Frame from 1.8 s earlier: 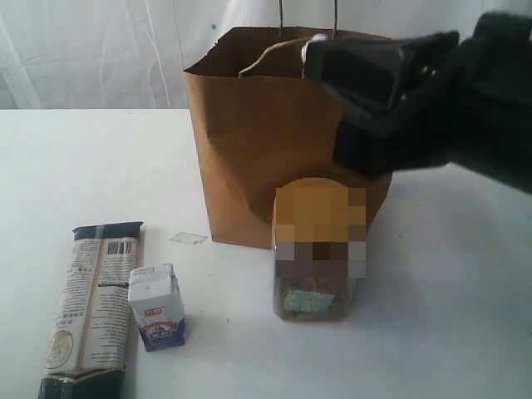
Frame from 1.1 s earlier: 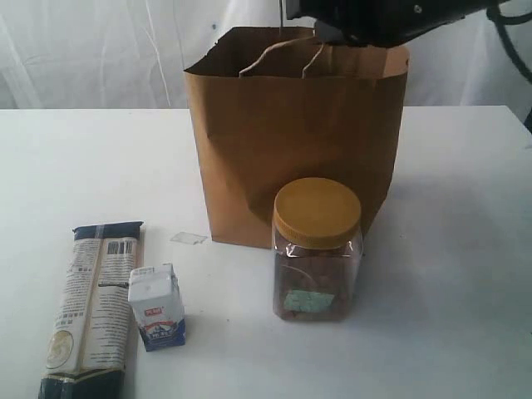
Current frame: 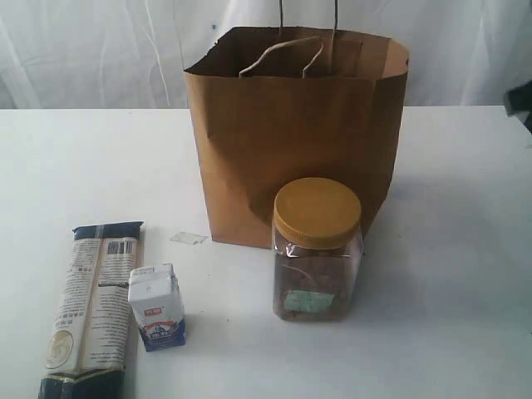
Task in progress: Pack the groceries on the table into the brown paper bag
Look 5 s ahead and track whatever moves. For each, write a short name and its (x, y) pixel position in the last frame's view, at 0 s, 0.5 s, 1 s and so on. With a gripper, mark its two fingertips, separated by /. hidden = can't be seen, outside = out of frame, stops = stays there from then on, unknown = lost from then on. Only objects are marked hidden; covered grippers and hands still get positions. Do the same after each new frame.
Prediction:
robot's right gripper: outside outside outside (524, 154)/(525, 154) (526, 160)/(527, 160) outside outside stops

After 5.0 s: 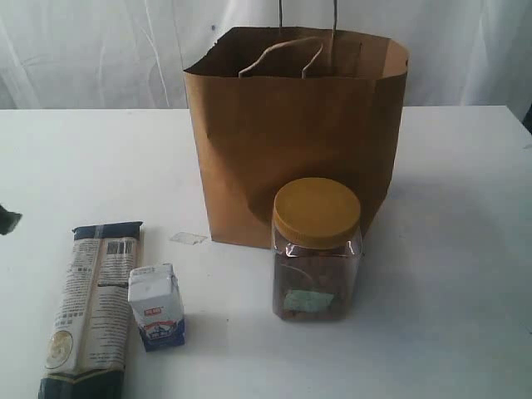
small white and blue milk carton: (157, 307) (157, 307) (157, 307) (157, 307) (156, 303) (139, 204) hidden hidden (294, 8) hidden hidden
robot's left gripper: outside (90, 217)/(93, 219) (154, 246)/(143, 300) (163, 245)/(166, 303) (159, 272)/(160, 318) (153, 195)/(158, 239) outside outside outside (276, 26)/(300, 52) (273, 27)/(303, 59)

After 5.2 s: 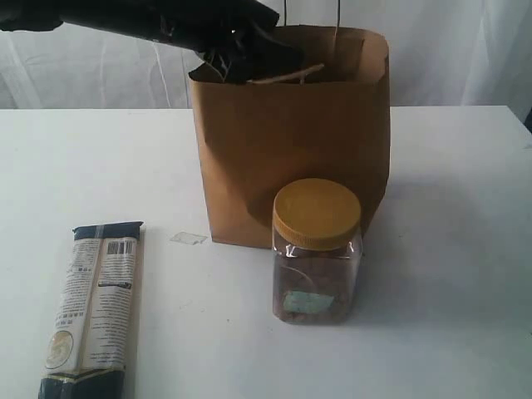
robot's left gripper: (275, 19)/(305, 52) outside outside outside outside (13, 230)/(105, 233) (54, 245)/(136, 238) (59, 251)/(139, 243) (62, 254)/(139, 247) (65, 258)/(142, 252) (69, 263)/(143, 260)

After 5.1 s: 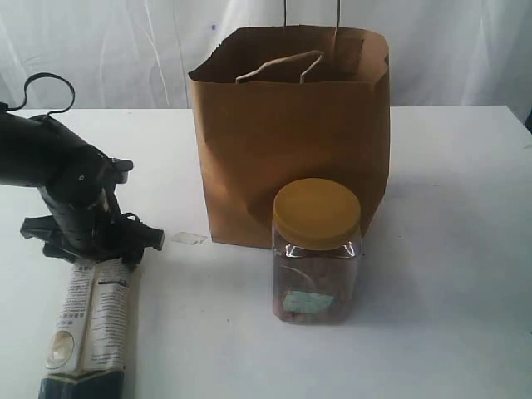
long noodle packet with dark blue ends: (93, 311) (81, 314) (60, 242) (39, 170) (22, 112) hidden (220, 4) (256, 3) (298, 27) (311, 47) (311, 57)
robot's left gripper: (77, 263)/(138, 261) (80, 264)/(124, 268) (34, 206)/(69, 218) outside/(29, 155) outside outside outside outside outside outside outside/(370, 6)

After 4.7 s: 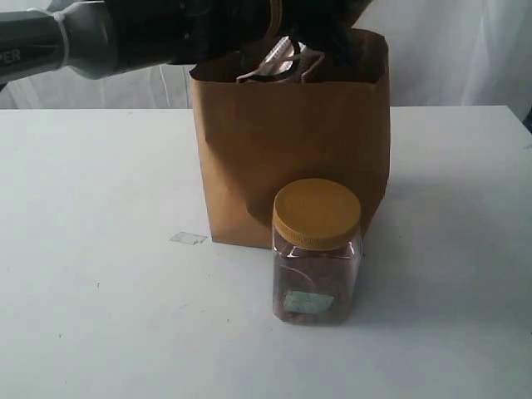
long noodle packet with dark blue ends: (303, 48) (316, 62) (303, 75) (308, 83) (313, 81) stops
robot's left gripper: outside (348, 8)/(371, 29) (323, 24)/(346, 44) (326, 18)/(357, 45) (323, 10)/(358, 34) outside outside outside stops

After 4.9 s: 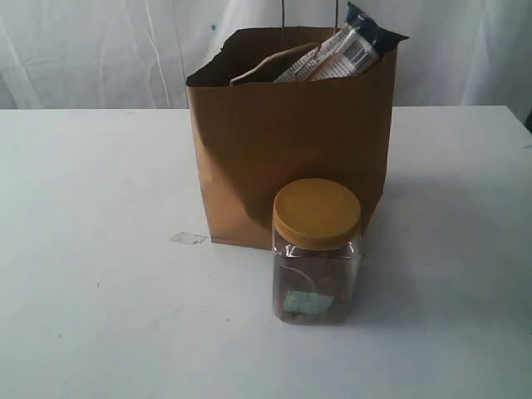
robot's right gripper: outside outside outside outside outside outside (449, 220)/(449, 220) (485, 101)/(485, 101) (509, 246)/(509, 246) (399, 253)/(399, 253) (212, 268)/(212, 268)

